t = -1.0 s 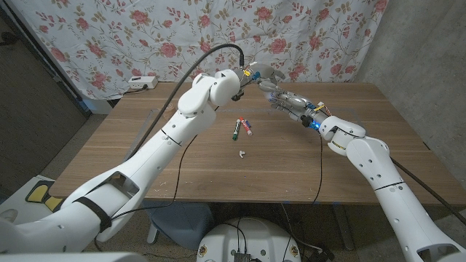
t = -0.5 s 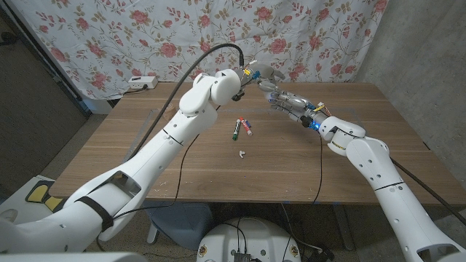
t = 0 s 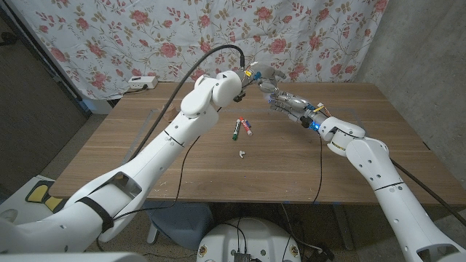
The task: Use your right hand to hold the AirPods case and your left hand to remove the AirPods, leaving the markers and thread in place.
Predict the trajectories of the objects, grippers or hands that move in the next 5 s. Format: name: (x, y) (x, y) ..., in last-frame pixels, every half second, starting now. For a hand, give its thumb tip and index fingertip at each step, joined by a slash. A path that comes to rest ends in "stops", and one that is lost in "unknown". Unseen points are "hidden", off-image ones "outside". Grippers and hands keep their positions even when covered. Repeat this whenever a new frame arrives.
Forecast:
white AirPods case: (272, 92) (272, 92) (272, 92) (271, 92) (270, 92) (272, 91) (275, 89) (277, 87) (277, 85) stops
white earbud: hidden hidden hidden hidden (272, 83) (267, 83) (256, 89) (245, 100) (241, 115) hidden hidden
left robot hand: (277, 90)/(276, 87) (276, 91)/(277, 88) (276, 90)/(277, 87) (276, 87)/(276, 84) (274, 83)/(274, 80) (266, 82)/(267, 79) (256, 88)/(256, 84) (246, 99)/(245, 95) (241, 117)/(240, 113) (239, 133)/(237, 130) (238, 142)/(237, 139)
right robot hand: (275, 93)/(269, 98) (275, 93)/(269, 98) (275, 93)/(269, 98) (274, 93)/(268, 97) (273, 92)/(267, 96) (277, 91)/(270, 94) (281, 89)/(274, 92) (283, 87)/(276, 90) stops

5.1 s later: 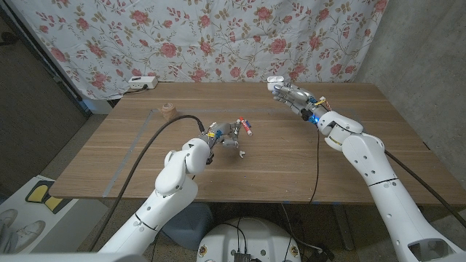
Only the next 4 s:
left robot hand: (237, 144)/(237, 140) (240, 149)/(238, 146) (238, 151)/(237, 146) (237, 150)/(236, 146) (237, 149)/(234, 146) (237, 146)/(236, 142) (237, 138)/(237, 133) (238, 130)/(236, 122) (238, 122)/(235, 111)

